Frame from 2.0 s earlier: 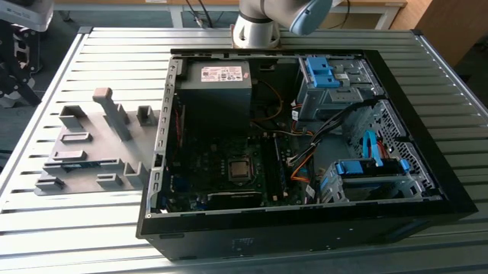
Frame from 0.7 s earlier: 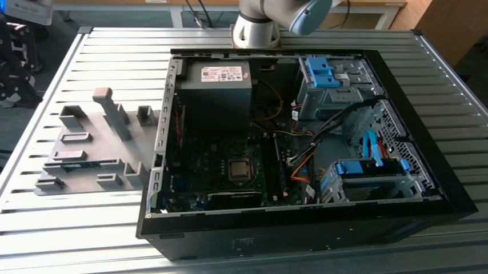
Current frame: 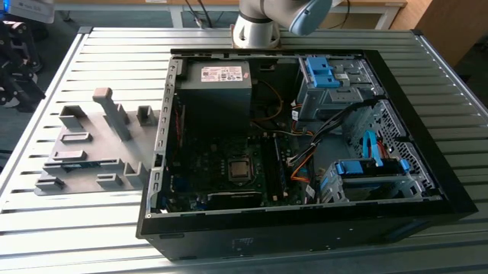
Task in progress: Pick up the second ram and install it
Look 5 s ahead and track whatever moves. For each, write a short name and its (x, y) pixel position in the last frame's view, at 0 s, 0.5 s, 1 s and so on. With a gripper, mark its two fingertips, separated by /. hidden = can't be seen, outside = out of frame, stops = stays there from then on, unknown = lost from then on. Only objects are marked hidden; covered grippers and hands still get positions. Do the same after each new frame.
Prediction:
gripper: (43, 104)/(34, 117) (42, 104)/(34, 117) (42, 105)/(34, 118) (42, 107)/(36, 120) (44, 109)/(38, 122) (47, 113)/(41, 125) (48, 114)/(42, 127) (48, 114)/(43, 127) (50, 116)/(45, 129) (52, 118)/(46, 133) (55, 121)/(48, 137)

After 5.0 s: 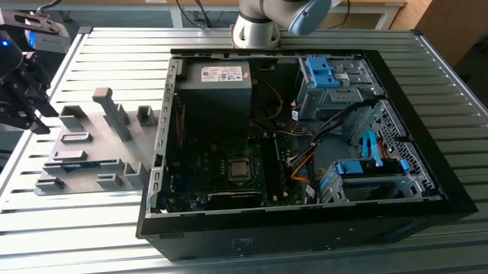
gripper: (55, 121)/(48, 137) (57, 124)/(51, 139) (59, 126)/(53, 142) (61, 131)/(56, 143) (63, 134)/(59, 145) (65, 137)/(61, 149) (67, 140)/(63, 151) (69, 143)/(64, 154) (70, 145)/(66, 157) (73, 148)/(69, 159) (74, 150)/(70, 162)

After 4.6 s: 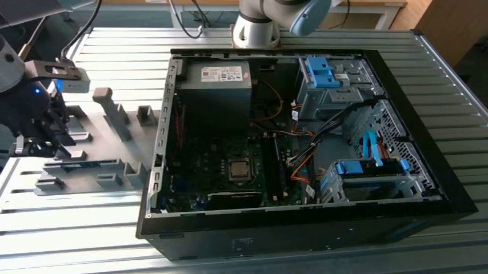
gripper: (73, 148)/(69, 160) (74, 151)/(70, 162) (75, 152)/(71, 163) (76, 153)/(72, 165) (77, 155)/(73, 166) (78, 157)/(75, 168) (79, 158)/(76, 169) (80, 159)/(77, 170) (81, 160)/(78, 171) stops

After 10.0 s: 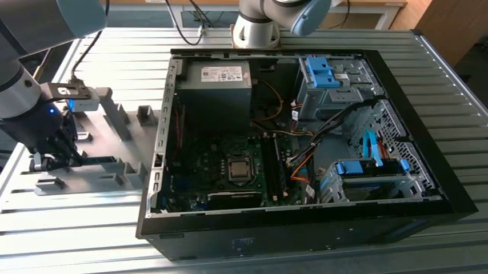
green RAM stick: (79, 161) (77, 160) (76, 159) (75, 158) (75, 158) (74, 158) (73, 156) (72, 155) stops
gripper: (81, 166)/(81, 167) (80, 164)/(80, 166) (79, 163)/(78, 165) (78, 162)/(78, 164) (78, 162)/(78, 164) (78, 162)/(77, 164) (76, 161)/(76, 163) (75, 160)/(75, 161) (74, 158)/(74, 160) stops

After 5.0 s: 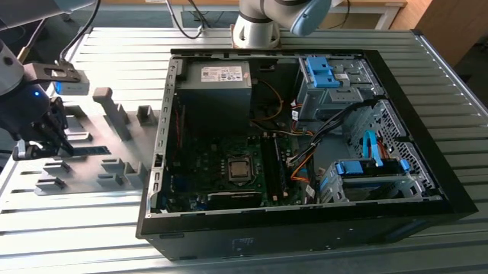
green RAM stick: (69, 152) (68, 151) (67, 149) (66, 147) (64, 145) (62, 143) (61, 140) (58, 138) (56, 136) (53, 133) (51, 130)
gripper: (72, 156)/(72, 158) (71, 156)/(71, 157) (70, 154)/(69, 156) (68, 152)/(67, 154) (66, 150)/(65, 152) (63, 148)/(63, 150) (62, 146)/(61, 148) (60, 144)/(59, 146) (57, 142)/(57, 144) (55, 140)/(54, 141) (52, 137)/(52, 139)

